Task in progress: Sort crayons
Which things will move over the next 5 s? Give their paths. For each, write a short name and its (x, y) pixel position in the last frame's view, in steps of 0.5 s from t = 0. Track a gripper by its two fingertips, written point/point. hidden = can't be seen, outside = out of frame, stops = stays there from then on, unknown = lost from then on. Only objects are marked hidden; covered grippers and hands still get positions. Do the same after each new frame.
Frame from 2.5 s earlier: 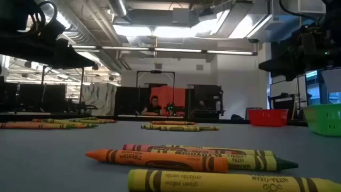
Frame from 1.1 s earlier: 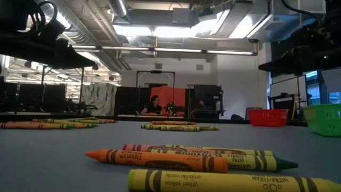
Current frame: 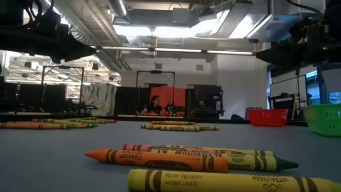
robot's left gripper: (93, 53)/(95, 51) (96, 51)/(97, 48) (106, 45)/(106, 42) (128, 46)/(130, 43) (136, 49)/(137, 46) (136, 47)/(137, 44) (137, 45)/(137, 43) stops
robot's right gripper: (256, 56)/(255, 57) (234, 58)/(234, 59) (210, 70)/(209, 71) (208, 100)/(204, 101) (209, 123)/(204, 122) (208, 132)/(206, 131) (208, 132)/(207, 132) (209, 133)/(207, 132) (210, 128)/(206, 127) (184, 85)/(187, 84) (183, 108)/(186, 107)

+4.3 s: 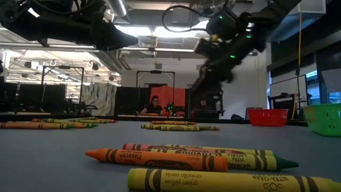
yellow-green crayon: hidden hidden hidden hidden hidden (191, 93) (215, 85) (246, 91) (261, 105) hidden hidden
robot's right gripper: (189, 92)/(189, 90) (182, 97)/(186, 95) (183, 118)/(184, 117) (183, 123)/(185, 122) (184, 123)/(184, 123) (187, 106)/(187, 106) (224, 75)/(224, 75) (258, 91)/(258, 91) (273, 103)/(273, 103) (269, 104)/(271, 103) (233, 86)/(237, 88)

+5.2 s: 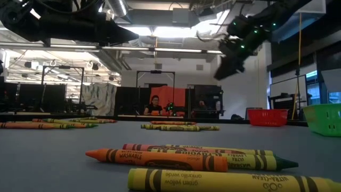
yellow-green crayon: hidden hidden hidden hidden hidden hidden hidden hidden hidden (180, 117) (193, 97)
red crayon: (165, 123) (165, 123) (165, 123) (165, 123) (165, 123) (165, 123) (165, 123) (165, 123) (165, 123) (160, 123) (152, 124)
robot's right gripper: (212, 76)/(215, 78) (189, 87)/(190, 88) (184, 109)/(185, 109) (185, 122)/(186, 122) (186, 124)/(186, 123) (185, 123)/(186, 123) (191, 102)/(191, 102) (188, 115)/(189, 115) (188, 125)/(189, 124) (189, 124)/(189, 124) (201, 94)/(201, 94)

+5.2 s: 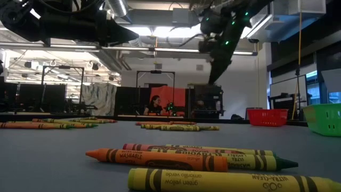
yellow-green crayon: (202, 84) (230, 92) (257, 100) hidden hidden hidden hidden hidden hidden hidden hidden
orange crayon: (183, 123) (183, 123) (183, 123) (183, 123) (183, 123) (183, 123) (183, 123) (183, 123) (183, 123) (183, 123) (199, 102)
red crayon: (149, 124) (144, 124) (139, 125) stops
robot's right gripper: (211, 83)/(211, 83) (243, 82)/(243, 82) (267, 99)/(268, 98) (271, 106)/(272, 105) (248, 91)/(252, 92) (213, 78)/(216, 79) (198, 96)/(201, 97) (186, 110)/(189, 111) (187, 122)/(189, 123) (188, 123)/(189, 123) (198, 102)/(198, 102)

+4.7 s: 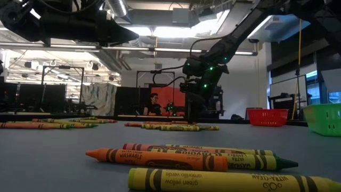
orange crayon: (183, 123) (209, 88) (245, 62) (304, 69) (326, 89) hidden hidden hidden hidden hidden hidden
robot's right gripper: (189, 121)/(190, 121) (210, 84)/(210, 84) (253, 60)/(253, 61) (320, 66)/(320, 67) outside outside (282, 57)/(281, 62) (215, 74)/(217, 75) (180, 98)/(183, 98) (164, 113)/(168, 113) (165, 119)/(168, 119)

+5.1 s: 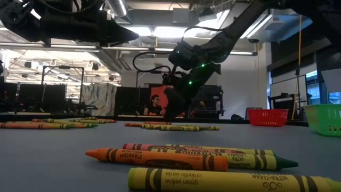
red-orange crayon: (158, 123) (158, 123) (162, 118) (169, 110) (193, 86) (236, 65) (275, 54) hidden hidden hidden hidden
robot's right gripper: (164, 120)/(168, 120) (166, 125)/(169, 124) (168, 124)/(169, 124) (180, 110)/(180, 109) (205, 83)/(206, 83) (250, 58)/(250, 58) (293, 47)/(293, 47) outside outside (270, 73)/(271, 74) (214, 80)/(217, 81)

